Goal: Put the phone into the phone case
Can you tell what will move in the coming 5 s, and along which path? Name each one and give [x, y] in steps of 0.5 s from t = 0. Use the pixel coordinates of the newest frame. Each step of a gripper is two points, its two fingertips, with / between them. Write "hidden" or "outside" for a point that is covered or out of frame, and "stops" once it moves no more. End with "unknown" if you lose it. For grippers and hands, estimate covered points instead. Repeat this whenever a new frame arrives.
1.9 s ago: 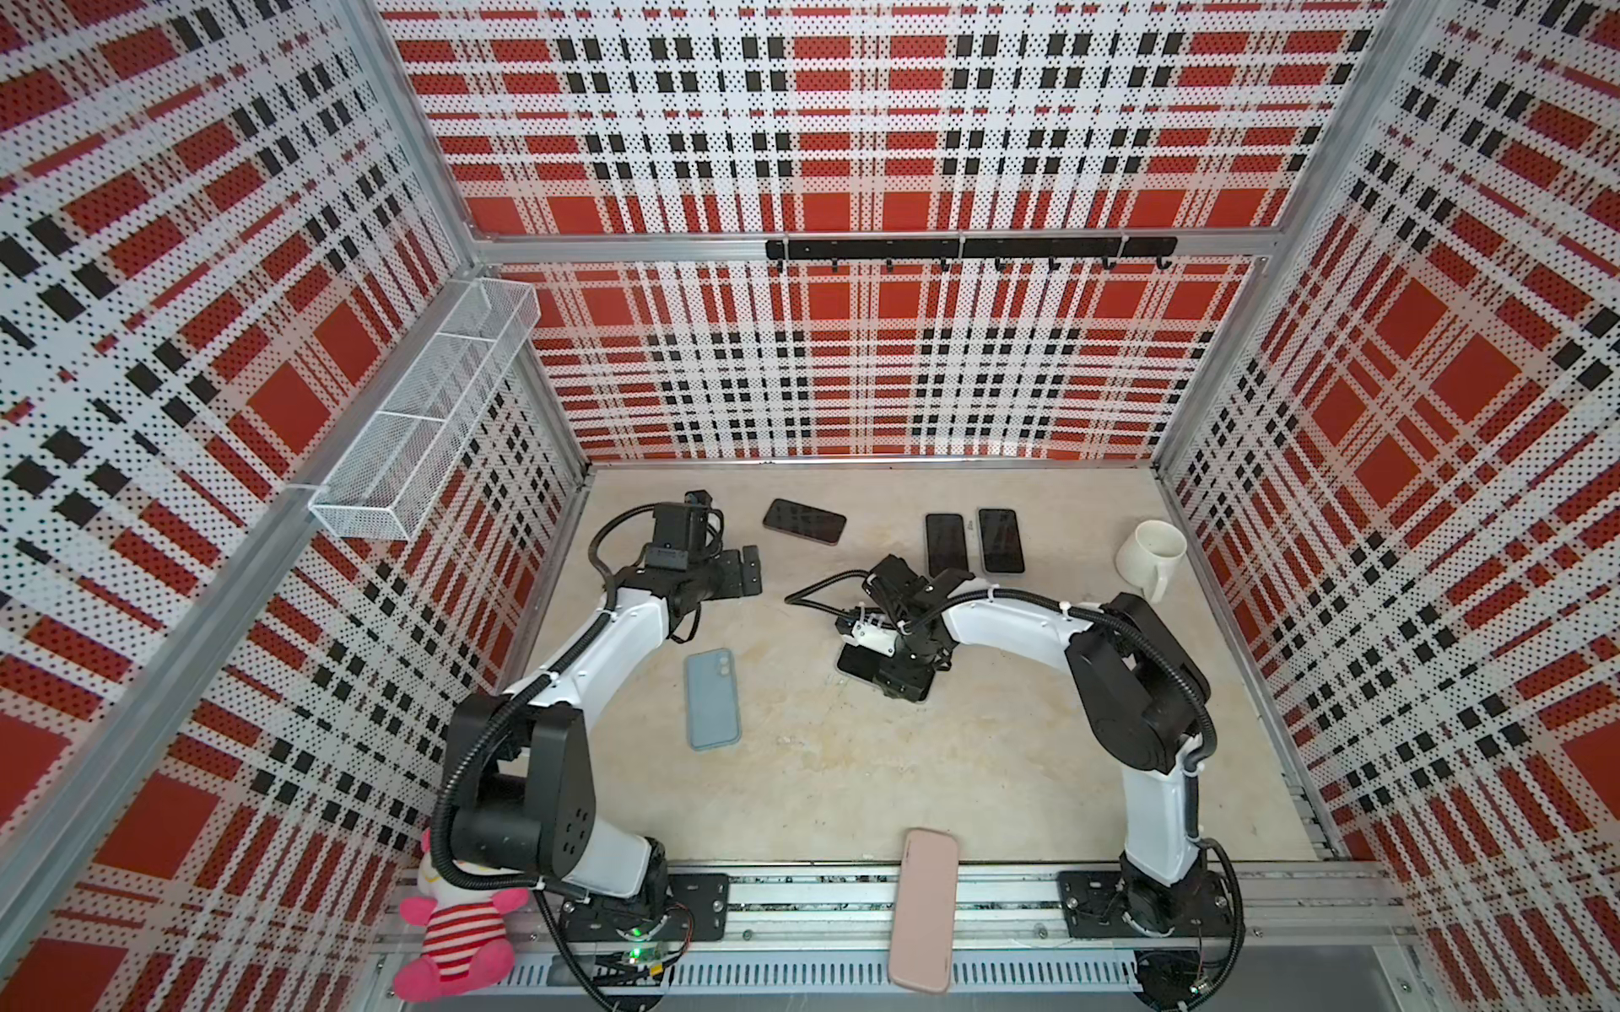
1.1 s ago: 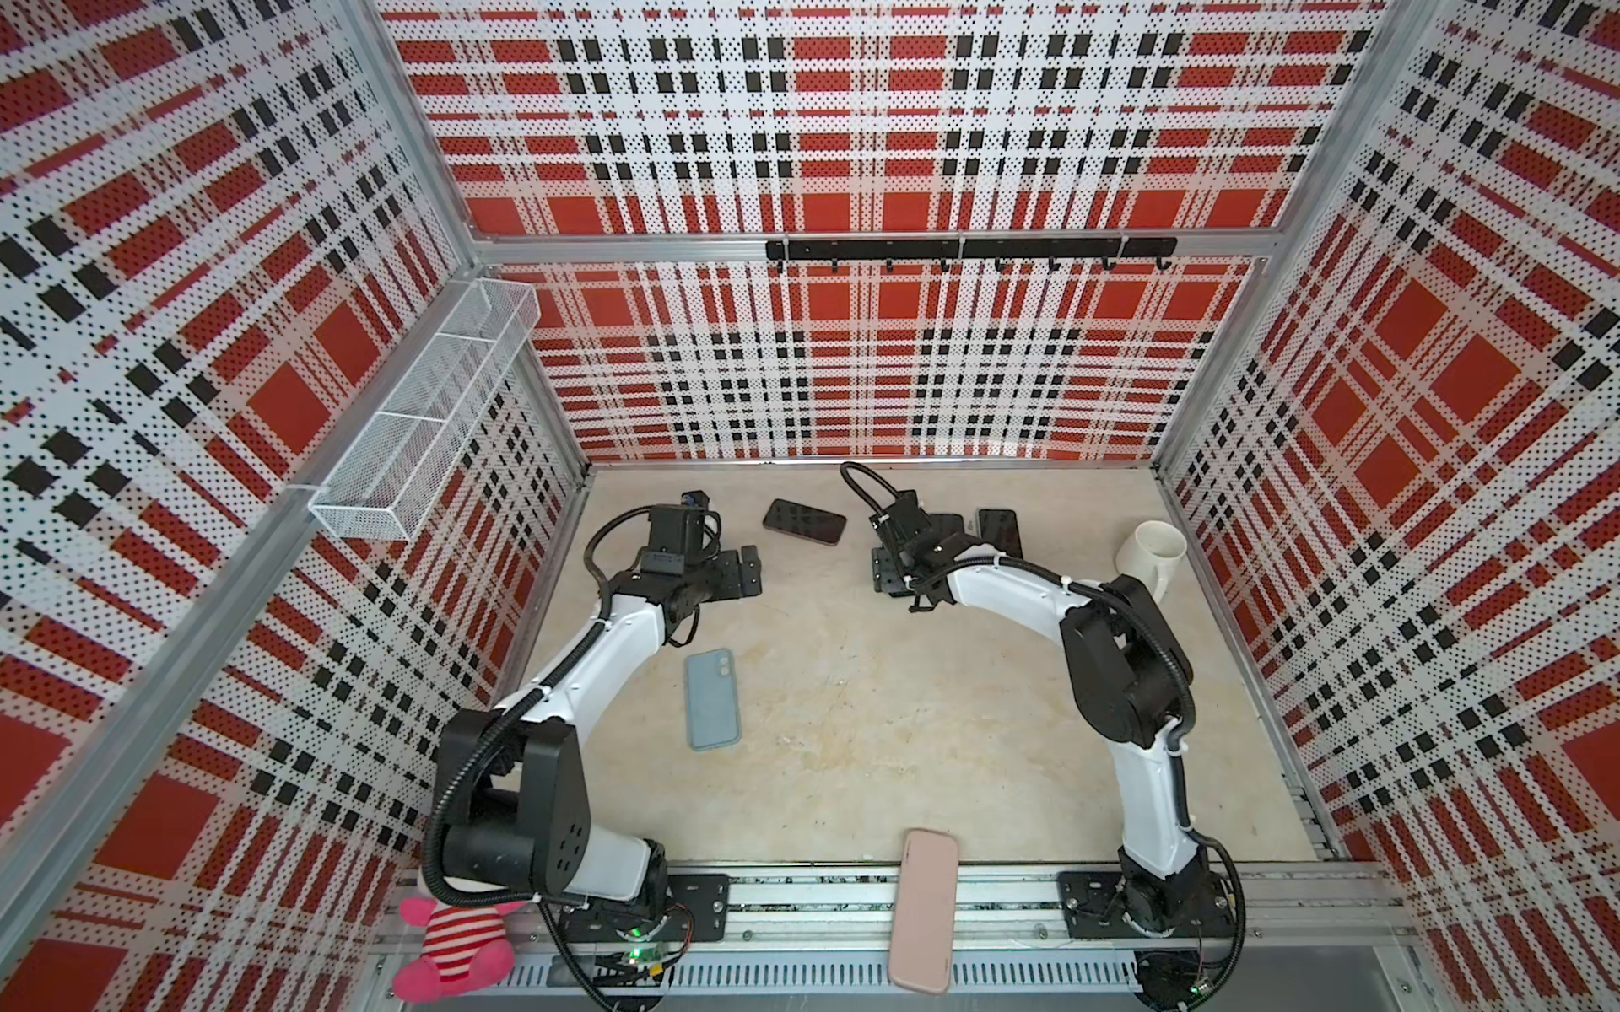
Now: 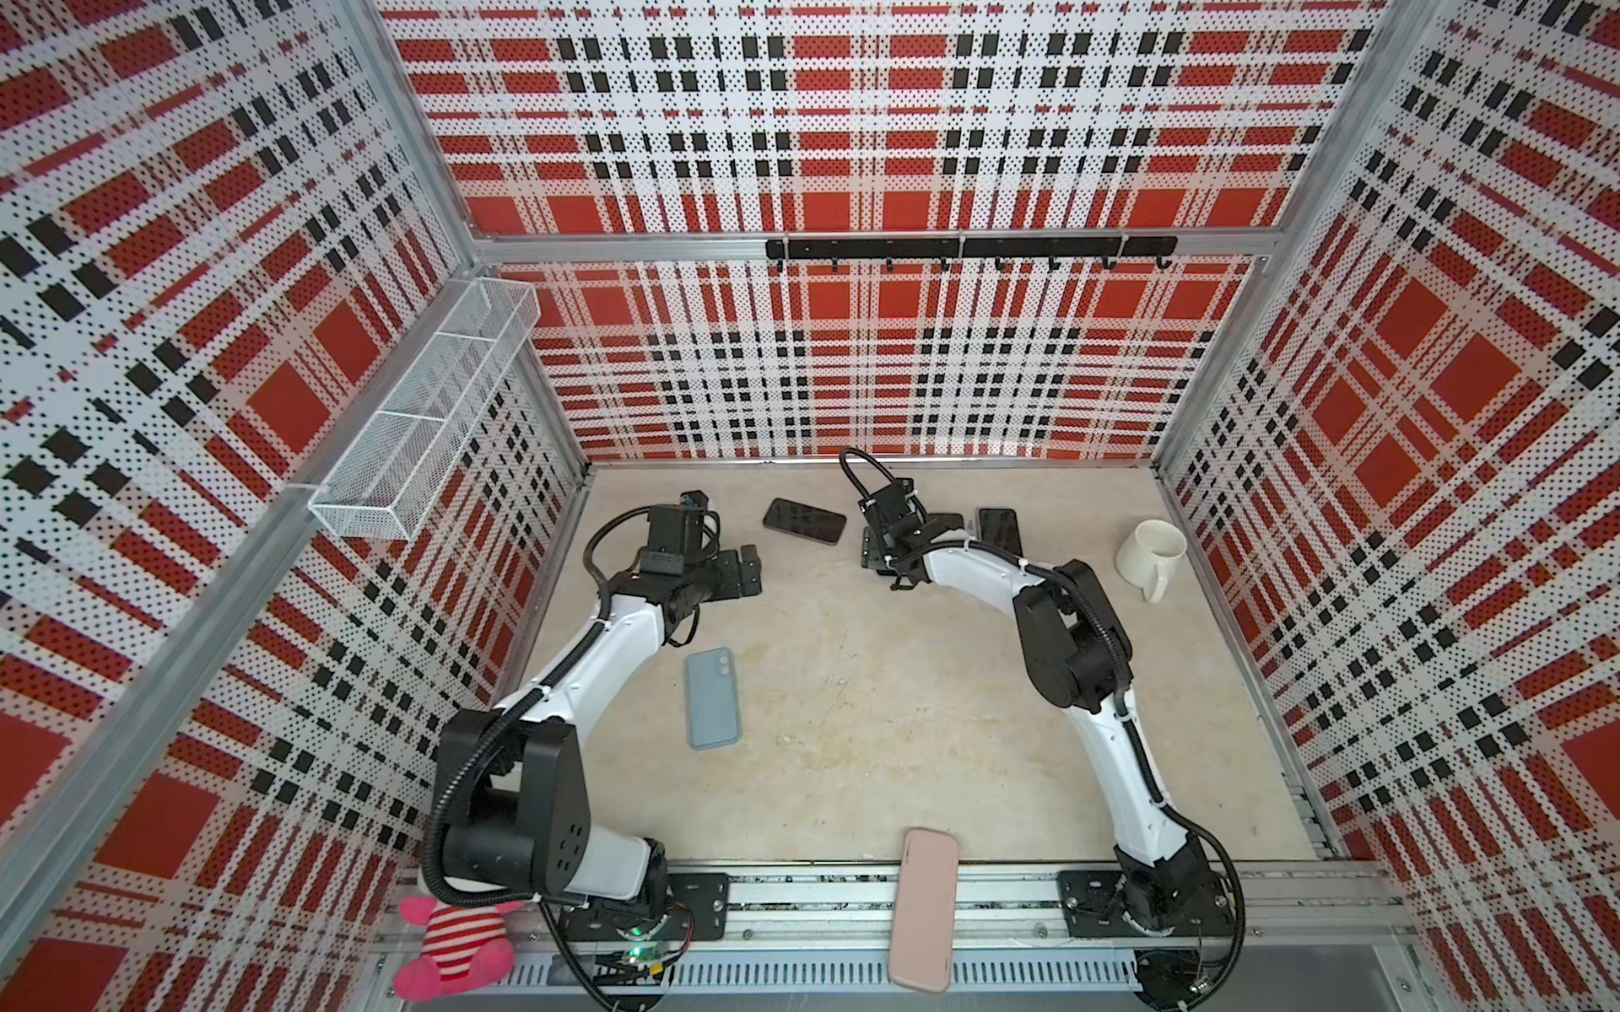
light blue phone case: [711, 698] [711, 698] [711, 698] [711, 698] [738, 694] [782, 686] [863, 681] stops
robot's left gripper: [699, 573]/[757, 565] [699, 573]/[757, 566] [692, 615]/[745, 610] [668, 718]/[710, 700] [690, 722]/[702, 717] [760, 709]/[763, 708] [834, 665]/[868, 663] [855, 613]/[882, 635] [851, 633]/[869, 650] stops
robot's right gripper: [874, 545]/[917, 548] [870, 549]/[918, 550] [924, 551]/[977, 552] [934, 568]/[982, 567] [940, 573]/[986, 573] [947, 569]/[992, 570] [951, 573]/[996, 575] stops

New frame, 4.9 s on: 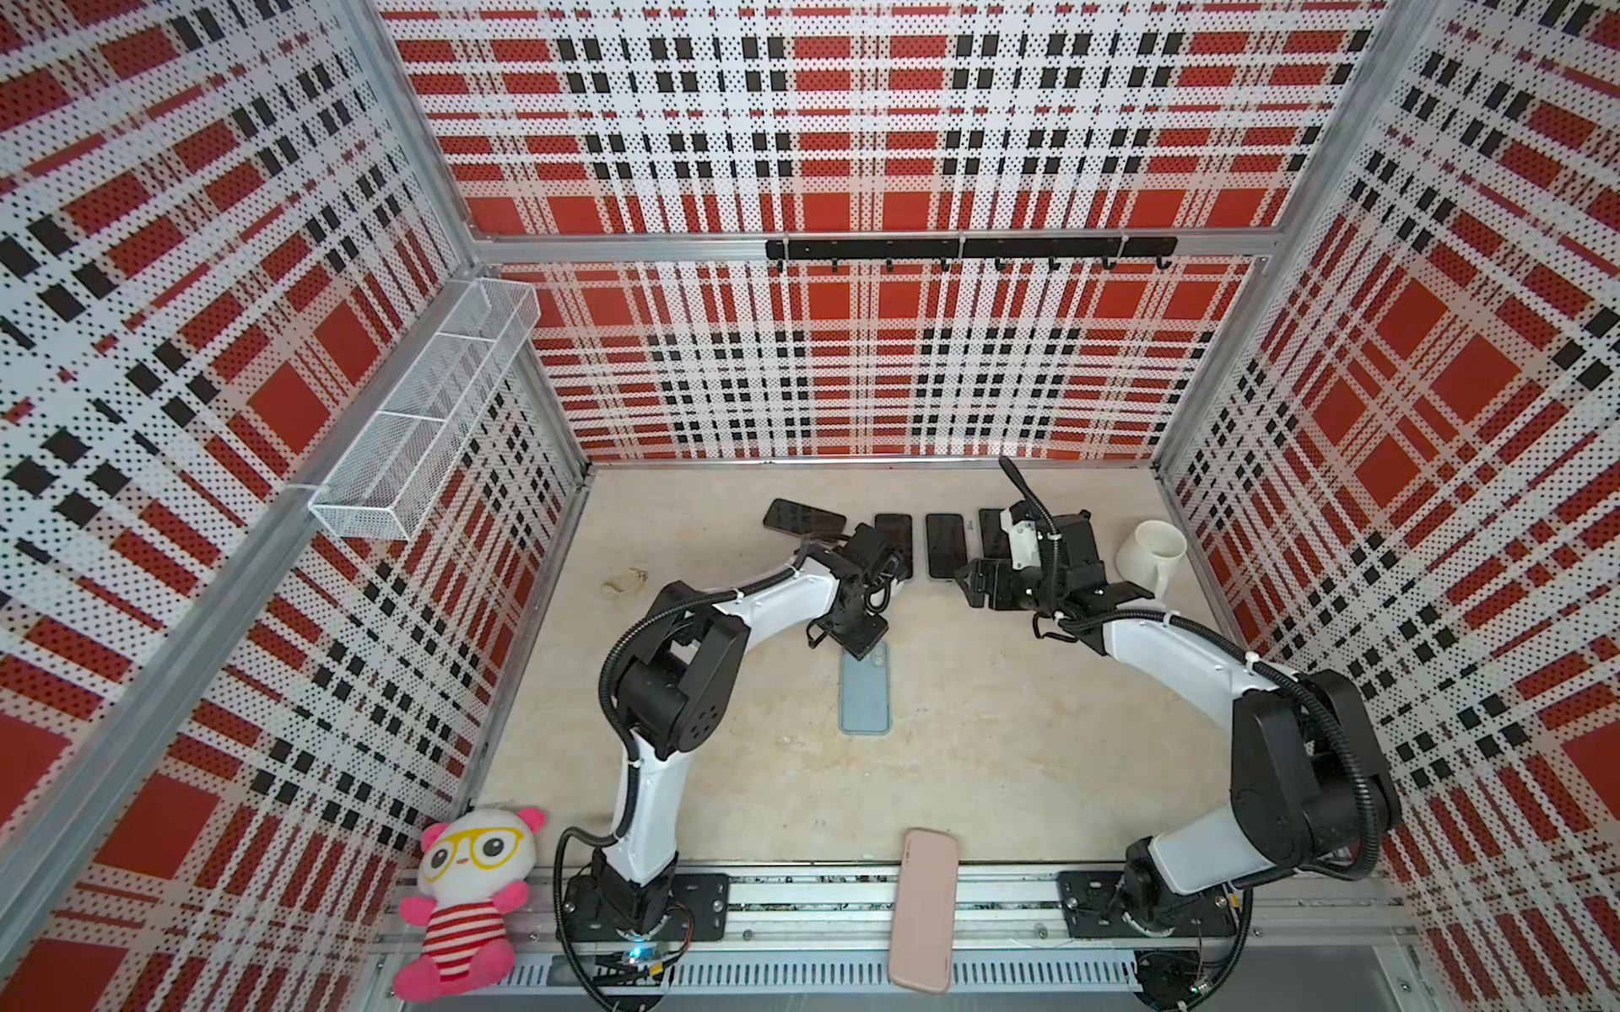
black phone: [805, 521] [805, 521] [805, 521] [805, 521] [805, 521] [805, 521] [806, 521] [808, 521] [810, 521] [802, 535] [774, 542]
robot's left gripper: [850, 631]/[872, 650] [867, 644]/[872, 648] [828, 669]/[830, 669] [800, 669]/[824, 665] [777, 532]/[830, 523] [813, 490]/[841, 481] [821, 501]/[849, 492] [821, 505]/[853, 500] [830, 494]/[858, 491] [816, 522]/[838, 522] [773, 554]/[818, 556]

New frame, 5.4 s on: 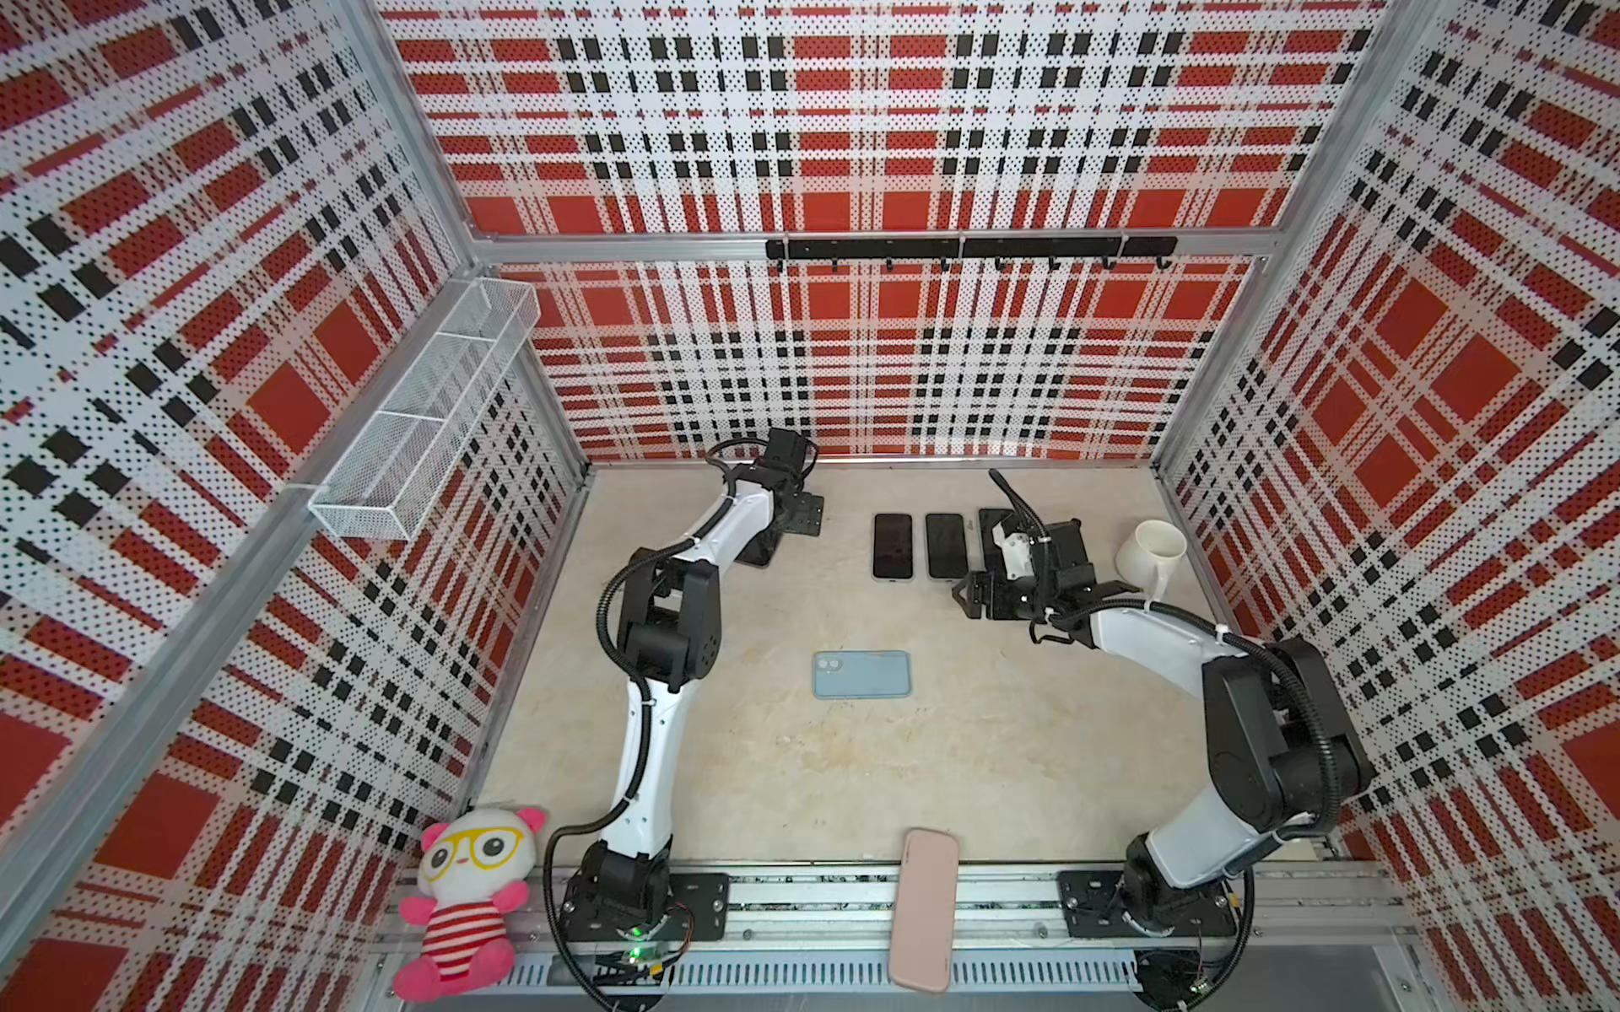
black phone: [762, 536] [759, 536] [761, 544] [762, 552] [757, 569] [757, 569] [757, 569] [757, 569] [766, 583] [776, 600] [787, 617]
robot's left gripper: [756, 514]/[807, 520] [737, 526]/[786, 538] [748, 527]/[784, 534] [749, 546]/[786, 551] [759, 580]/[799, 585] [743, 539]/[794, 550] [737, 557]/[781, 567] [745, 559]/[783, 566] [745, 573]/[783, 578] [752, 571]/[791, 574] [772, 607]/[808, 591]
robot's right gripper: [956, 592]/[1001, 593] [957, 593]/[1002, 594] [957, 593]/[1002, 595] [953, 585]/[997, 586] [951, 572]/[989, 572] [950, 577]/[988, 577] [951, 581]/[989, 582] [951, 582]/[990, 583] [951, 582]/[990, 583] [952, 575]/[991, 576] [914, 574]/[948, 570]

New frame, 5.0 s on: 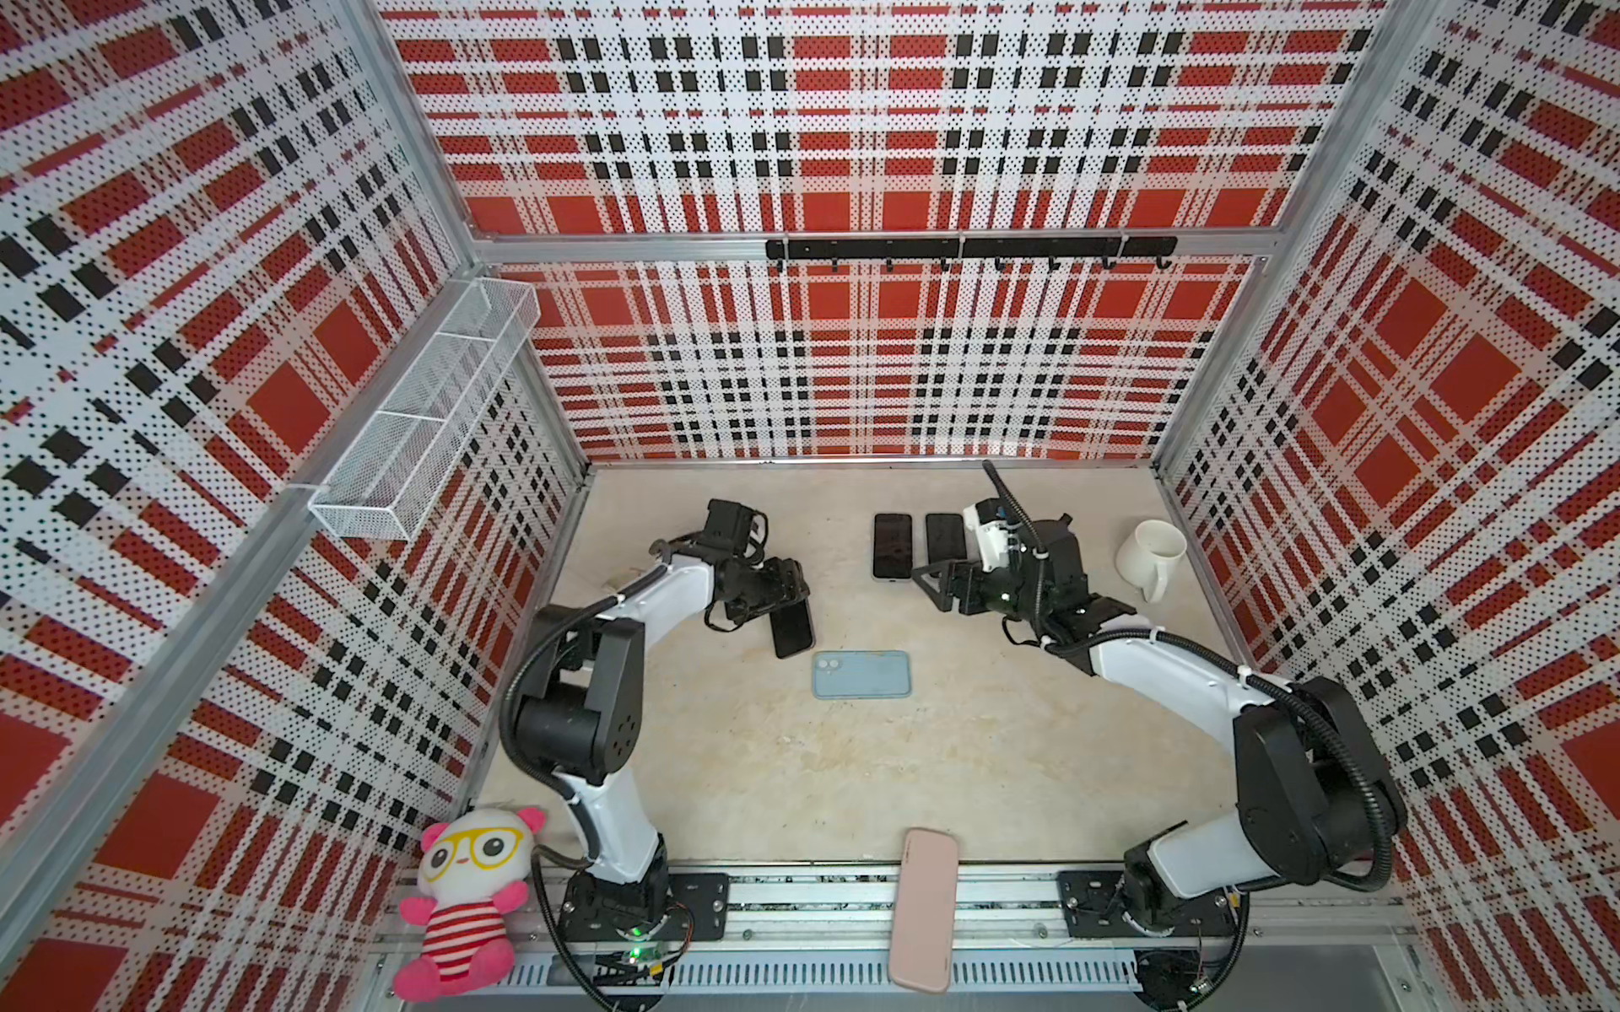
black phone: [787, 617] [809, 608] [830, 598] [852, 593] [877, 588] [901, 583] [942, 614] [970, 647] [935, 657] [908, 663] [891, 665]
robot's left gripper: [772, 607]/[808, 592] [800, 598]/[819, 566] [809, 598]/[820, 561] [815, 605]/[823, 567] [811, 613]/[821, 562] [782, 604]/[802, 560] [767, 544]/[812, 528] [796, 610]/[825, 608] [806, 671]/[832, 669] [815, 678]/[834, 676] [820, 677]/[838, 675]
robot's right gripper: [914, 574]/[948, 570] [840, 610]/[865, 603] [830, 606]/[848, 602] [829, 606]/[838, 604] [833, 608]/[836, 607] [890, 596]/[893, 596] [984, 607]/[988, 607] [974, 654]/[977, 655] [930, 659]/[933, 660] [921, 667]/[924, 668] [902, 667]/[905, 668]

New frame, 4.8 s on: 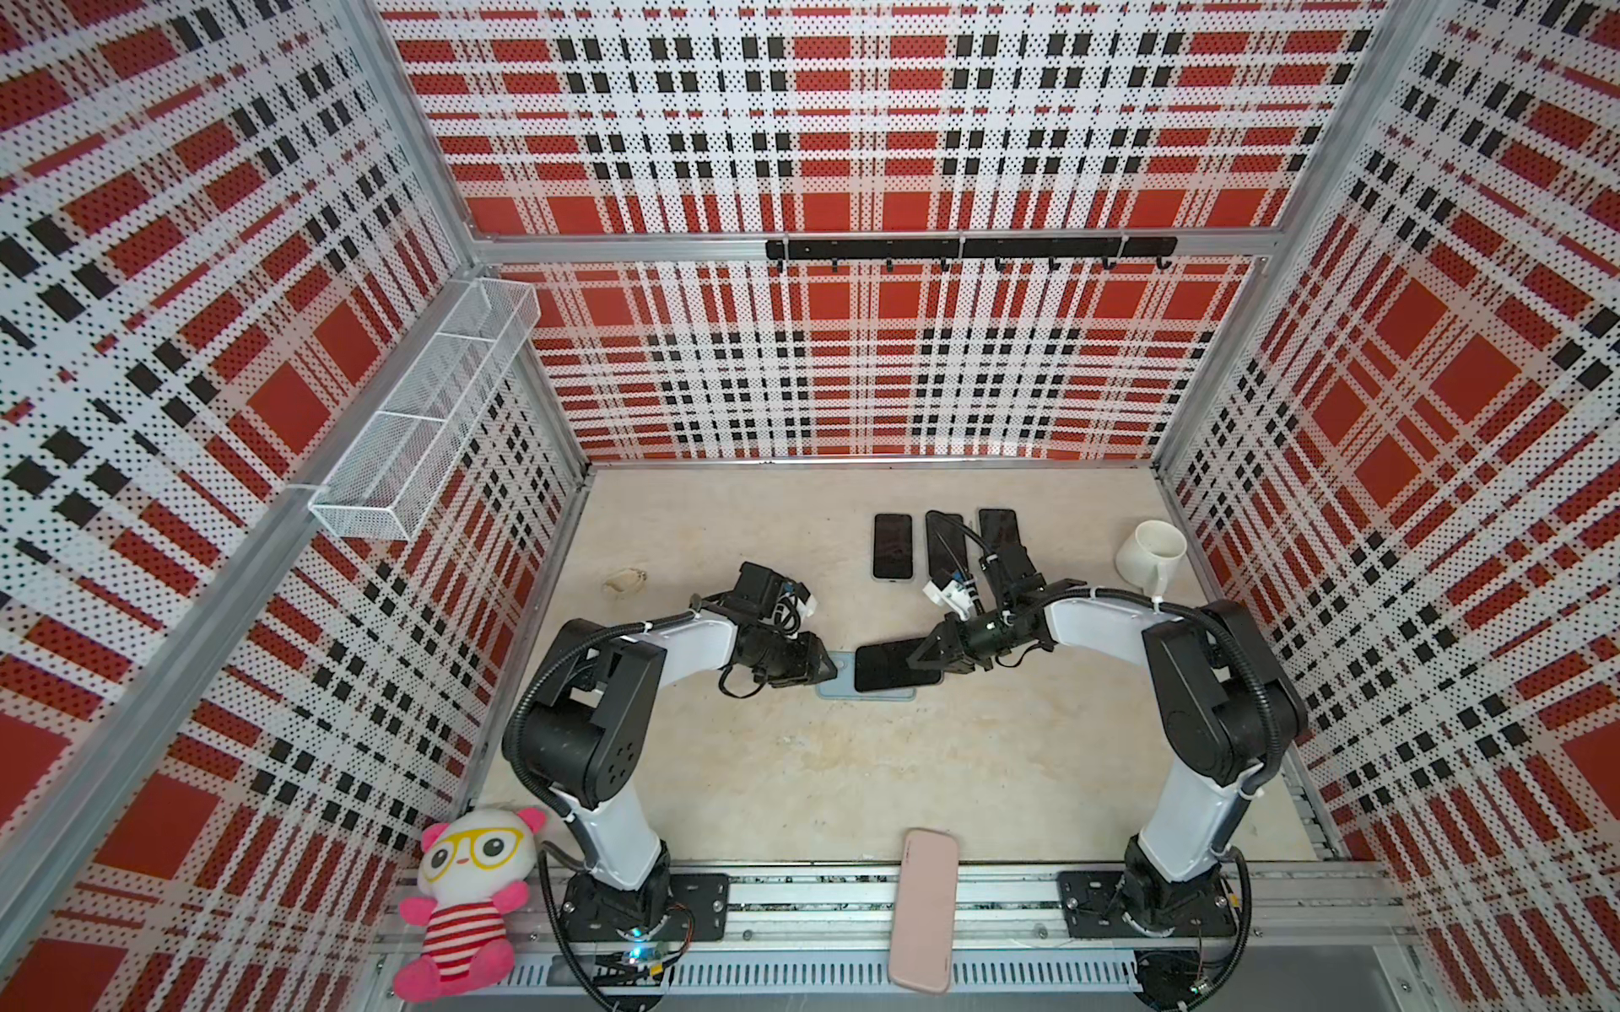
robot's right gripper: [910, 665]/[913, 666] [894, 670]/[896, 671] [883, 670]/[886, 671] [882, 671]/[887, 675] [886, 673]/[901, 678] [895, 668]/[914, 671] [886, 676]/[905, 681] [882, 678]/[908, 682] [897, 678]/[925, 678] [897, 679]/[923, 678] [915, 697]/[935, 698]

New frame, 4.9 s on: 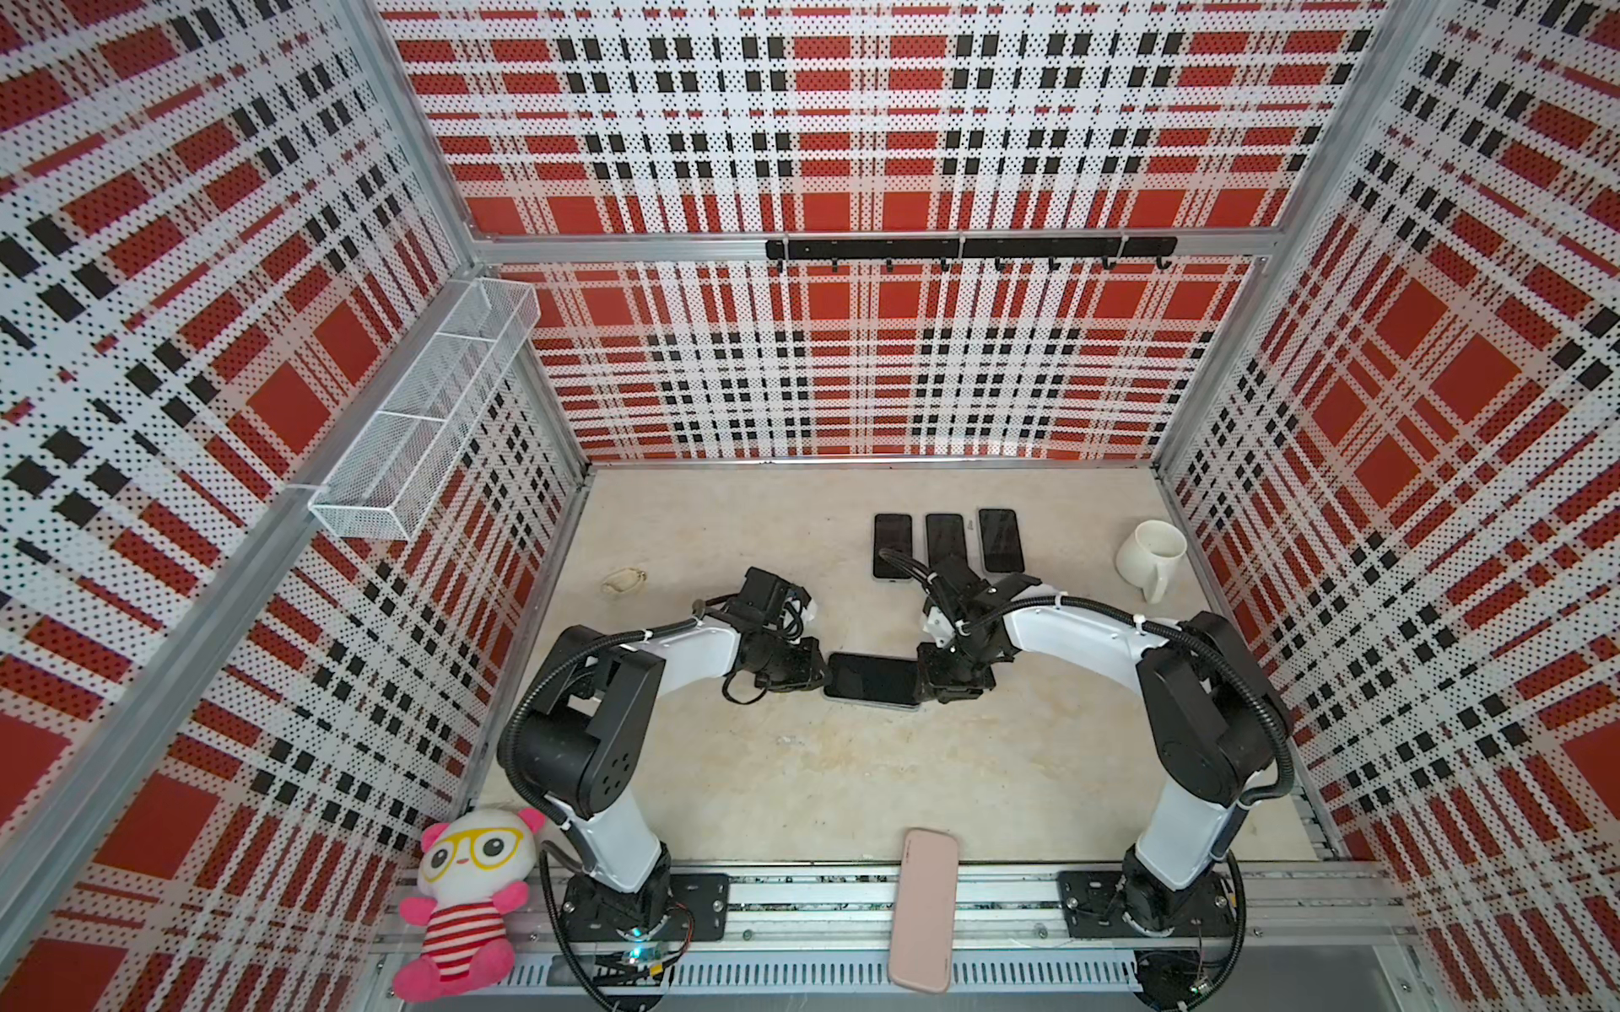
robot's right gripper: [916, 698]/[938, 698] [915, 701]/[924, 702] [915, 713]/[922, 714] [916, 709]/[928, 709] [930, 689]/[942, 689] [928, 695]/[936, 695] [927, 654]/[938, 653] [928, 666]/[935, 665] stops

